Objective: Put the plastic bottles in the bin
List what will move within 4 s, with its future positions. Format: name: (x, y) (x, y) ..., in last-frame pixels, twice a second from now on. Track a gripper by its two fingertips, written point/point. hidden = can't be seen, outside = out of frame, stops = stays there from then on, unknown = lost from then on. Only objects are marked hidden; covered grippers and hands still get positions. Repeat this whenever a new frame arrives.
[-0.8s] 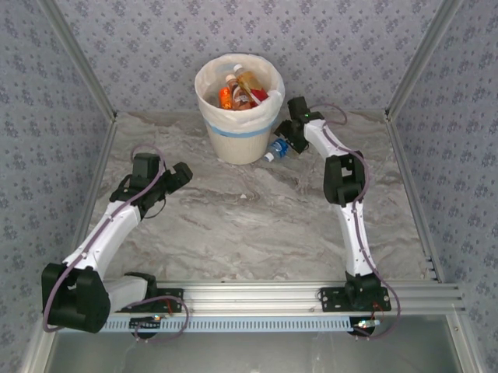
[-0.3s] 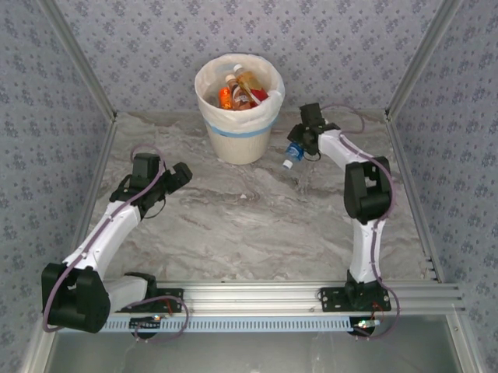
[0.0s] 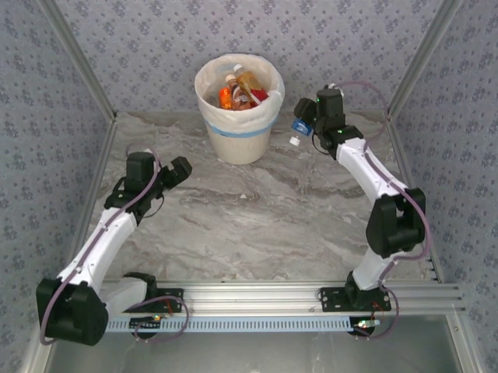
clear water bottle with blue label: (305, 120) (268, 75) (226, 81) (212, 96) stops
robot's left gripper: (165, 179)/(186, 165) (164, 171)/(184, 159) (160, 174)/(182, 162) (160, 177)/(181, 164) (130, 183)/(154, 167) (113, 196)/(139, 181) (131, 187)/(157, 180) (134, 184)/(161, 178) (134, 184)/(160, 178)
robot's right gripper: (302, 106)/(315, 113) (258, 62)/(276, 62) (216, 67)/(232, 63) (210, 76)/(235, 68) (263, 92)/(295, 87) (331, 152)/(361, 158) (348, 180)/(375, 188) (347, 181)/(373, 188) (333, 175)/(359, 177)

